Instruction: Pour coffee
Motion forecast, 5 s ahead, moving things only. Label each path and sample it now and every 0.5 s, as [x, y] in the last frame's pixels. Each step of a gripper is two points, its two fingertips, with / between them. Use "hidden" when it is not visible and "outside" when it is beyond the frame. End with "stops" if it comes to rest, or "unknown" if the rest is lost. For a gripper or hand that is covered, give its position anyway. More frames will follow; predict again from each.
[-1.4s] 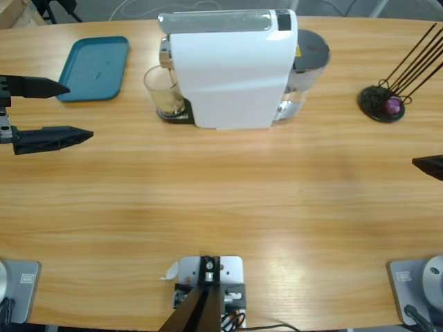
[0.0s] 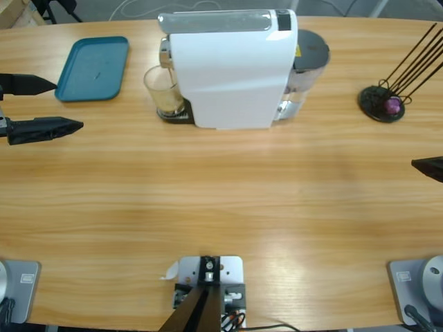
robot's left gripper: [31, 79]/[54, 119] [30, 79]/[53, 119] [28, 82]/[51, 122] [28, 82]/[51, 122] [29, 83]/[52, 123] [28, 84]/[52, 124] [29, 85]/[52, 125] [78, 68]/[99, 104] [110, 58]/[126, 92] [126, 52]/[141, 85] [138, 60]/[149, 94]
robot's right gripper: [441, 165]/outside [440, 170]/outside [440, 171]/outside [440, 171]/outside [440, 171]/outside [440, 171]/outside [438, 168]/outside [429, 174]/outside [409, 176]/[436, 134] stops

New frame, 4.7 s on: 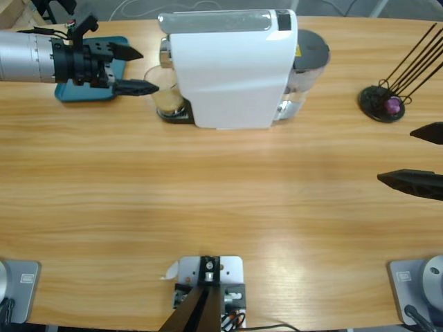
glass cup with coffee: [165, 91] [165, 91] [165, 91] [165, 91] [166, 91] [159, 85] [125, 59] [71, 44] [80, 54] stops
robot's left gripper: [129, 52]/[143, 84] [140, 63]/[152, 96] [144, 61]/[155, 91] [151, 66]/[159, 92] [156, 78]/[158, 85] [157, 81]/[157, 81] [108, 46]/[108, 46] [55, 34]/[55, 34] [64, 45]/[64, 45] [56, 47]/[87, 52] outside/[17, 25]
robot's right gripper: [407, 178]/[433, 136] [407, 178]/[433, 136] [396, 175]/[423, 134] [396, 175]/[423, 134] [395, 172]/[422, 132] [394, 172]/[422, 131] [394, 171]/[421, 129] [394, 169]/[422, 128] [394, 169]/[422, 128] [394, 169]/[422, 128] [401, 166]/[430, 125]

